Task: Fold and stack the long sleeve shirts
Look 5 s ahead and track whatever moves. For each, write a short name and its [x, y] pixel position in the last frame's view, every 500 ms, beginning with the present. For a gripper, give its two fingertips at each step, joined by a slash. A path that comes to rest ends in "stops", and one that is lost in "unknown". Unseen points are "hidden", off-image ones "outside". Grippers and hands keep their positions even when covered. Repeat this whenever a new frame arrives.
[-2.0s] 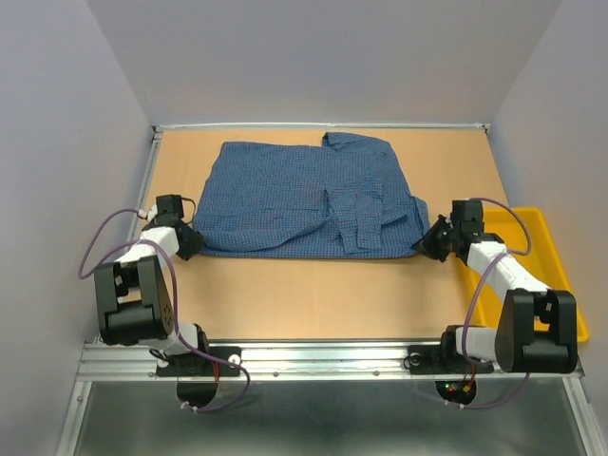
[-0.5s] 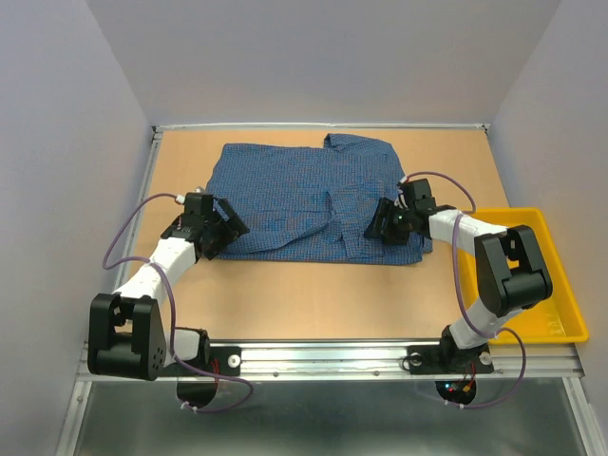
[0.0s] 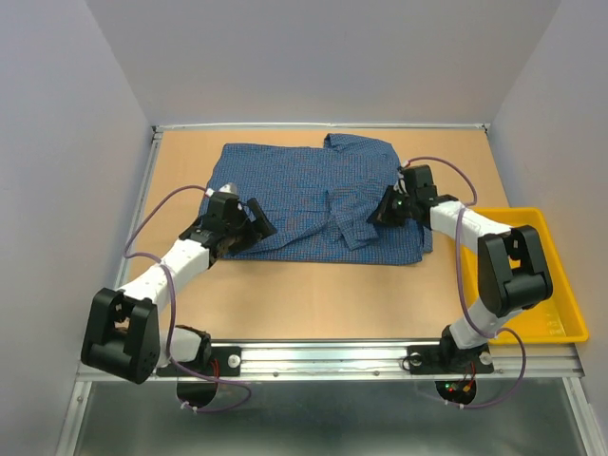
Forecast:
blue checked long sleeve shirt: [313, 205] [313, 205] [313, 205] [313, 205] [313, 205] [313, 205] [313, 205] [313, 205] [315, 202] [312, 201] [297, 207]
robot's left gripper: [252, 243]/[275, 231] [280, 248]/[303, 238] [281, 240]/[305, 229] [281, 211]/[306, 203] [262, 205]/[288, 194] [253, 255]/[277, 241] [256, 241]/[280, 227] [250, 218]/[274, 204] [244, 217]/[267, 203] [234, 217]/[256, 202] [225, 217]/[246, 200]
robot's right gripper: [368, 220]/[368, 220] [373, 177]/[373, 177] [374, 177]/[374, 177] [381, 155]/[381, 155] [380, 153]/[380, 153] [379, 153]/[379, 153] [379, 153]/[379, 153] [379, 153]/[379, 153] [385, 107]/[385, 107] [384, 127]/[384, 127] [375, 156]/[375, 156]

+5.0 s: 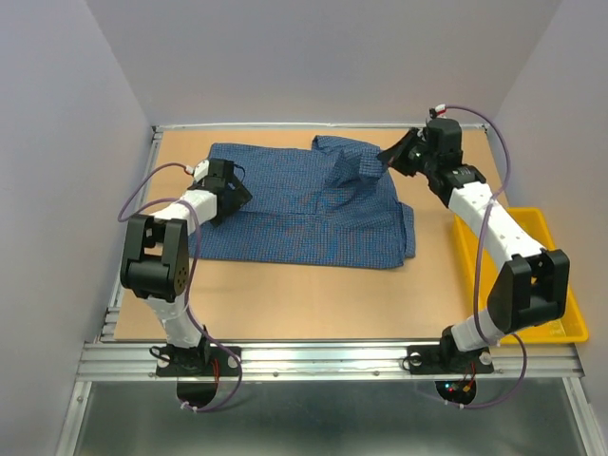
robot's left gripper: [224, 218]/[245, 201] [215, 201]/[238, 183] [222, 231]/[246, 214] [250, 254]/[273, 239] [254, 263]/[273, 251] [256, 261]/[274, 252] [256, 255]/[274, 247] [263, 256]/[275, 251] [266, 249]/[266, 249] [227, 226]/[227, 226] [211, 217]/[211, 217]
robot's right gripper: [378, 156]/[378, 156] [291, 193]/[291, 193] [284, 227]/[299, 232] [327, 222]/[347, 225] [345, 225]/[364, 228] [347, 231]/[364, 234] [371, 241]/[381, 245] [374, 239]/[383, 243] stops

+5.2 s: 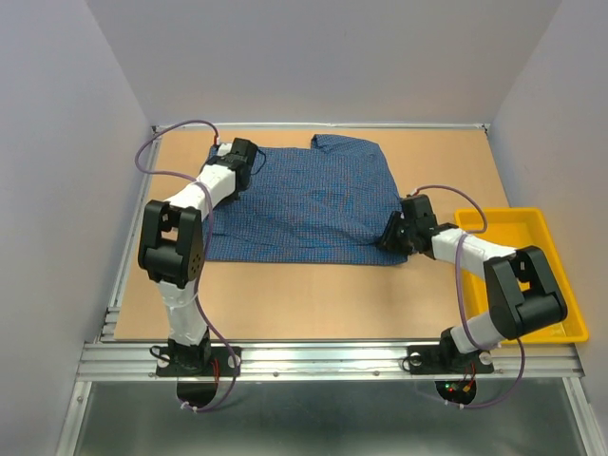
robot's left gripper: [212, 202]/[212, 202] [209, 200]/[218, 201] [204, 187]/[232, 182] [217, 230]/[244, 224] [213, 246]/[238, 236] [216, 247]/[241, 236] [214, 248]/[239, 237] [214, 248]/[239, 238] [213, 249]/[238, 239] [212, 249]/[237, 239] [221, 213]/[245, 200]
robot's right gripper: [379, 244]/[387, 247] [377, 247]/[391, 251] [362, 223]/[372, 226] [352, 221]/[368, 220] [370, 228]/[382, 227] [375, 224]/[387, 223] [379, 236]/[392, 233] [382, 241]/[393, 239] [389, 243]/[394, 242] [399, 242]/[402, 242] [361, 216]/[376, 218]

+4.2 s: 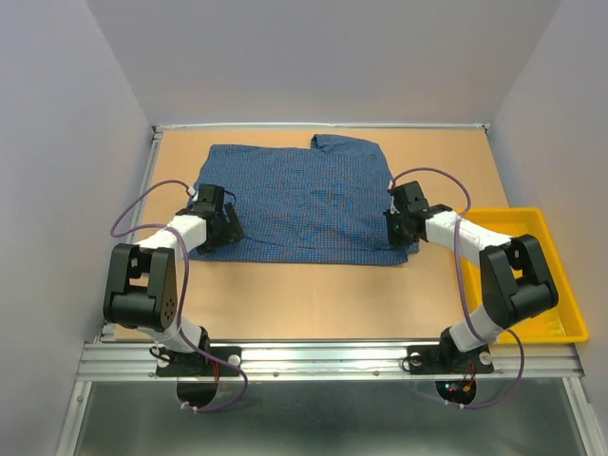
blue checked long sleeve shirt: [297, 206] [298, 207] [300, 207] [296, 209] [288, 213] [289, 216] [290, 218] [291, 220] [291, 220] [291, 224] [293, 237]
robot's left gripper: [212, 249]/[238, 239] [212, 249]/[237, 239] [235, 206]/[256, 193] [234, 226]/[250, 208] [235, 228]/[251, 211] [265, 224]/[283, 210] [249, 234]/[264, 218] [241, 237]/[257, 220] [221, 218]/[241, 204] [224, 237]/[243, 223] [224, 262]/[246, 245]
robot's right gripper: [393, 244]/[394, 244] [390, 243]/[405, 243] [336, 205]/[348, 209] [357, 231]/[365, 238] [348, 204]/[356, 208] [298, 209]/[305, 214] [326, 205]/[333, 211] [354, 224]/[361, 229] [349, 217]/[356, 217] [364, 248]/[372, 249] [380, 261]/[396, 264]

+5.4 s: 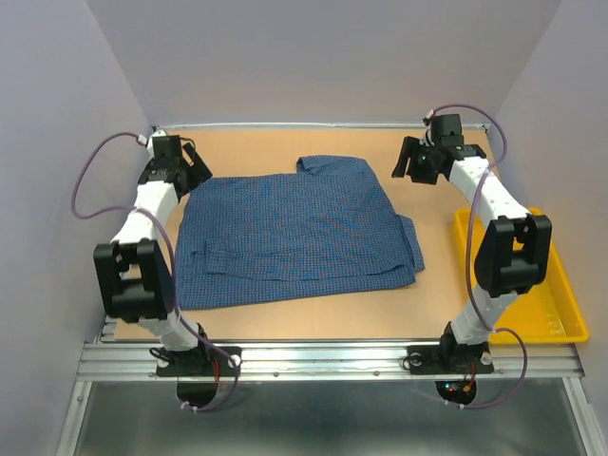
blue checked long sleeve shirt: [293, 237] [293, 237] [293, 237] [293, 237] [293, 237] [293, 237] [295, 225] [295, 230] [297, 239] [300, 243] [302, 246]
robot's left gripper: [180, 192]/[205, 176] [181, 188]/[205, 179] [186, 188]/[206, 179] [188, 187]/[203, 181] [196, 184]/[196, 184] [196, 184]/[196, 184] [190, 171]/[190, 171] [191, 195]/[191, 195] [181, 187]/[181, 187] [183, 213]/[183, 213] [176, 242]/[194, 226]
robot's right gripper: [392, 175]/[410, 180] [379, 172]/[395, 172] [370, 171]/[383, 171] [361, 172]/[374, 171] [367, 172]/[367, 172] [371, 170]/[371, 170] [377, 146]/[377, 146] [381, 177]/[381, 177] [391, 176]/[391, 176] [396, 202]/[396, 202] [390, 224]/[405, 228]

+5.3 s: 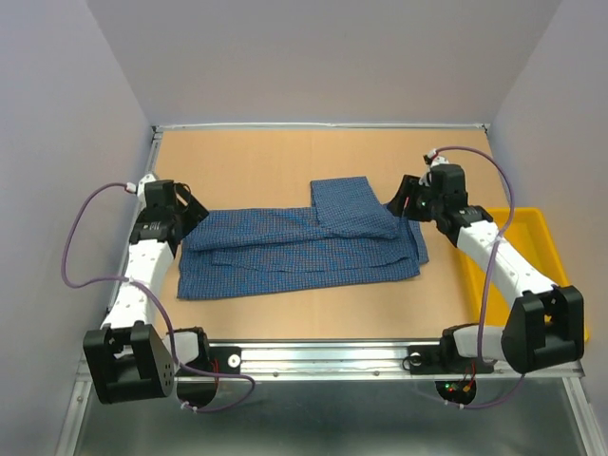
robot's left gripper: [182, 230]/[202, 212] [223, 220]/[245, 208] [232, 230]/[254, 220] [232, 232]/[254, 222] [231, 232]/[253, 222] [231, 232]/[253, 222] [229, 234]/[252, 224] [228, 236]/[250, 226] [228, 236]/[250, 226] [223, 224]/[247, 214] [223, 232]/[247, 223]
robot's right gripper: [388, 205]/[404, 208] [370, 179]/[385, 180] [361, 182]/[375, 181] [353, 181]/[361, 180] [358, 152]/[358, 152] [358, 172]/[367, 168] [379, 187]/[390, 190] [376, 208]/[384, 213] [391, 239]/[398, 244] [388, 180]/[402, 185] [381, 156]/[396, 164]

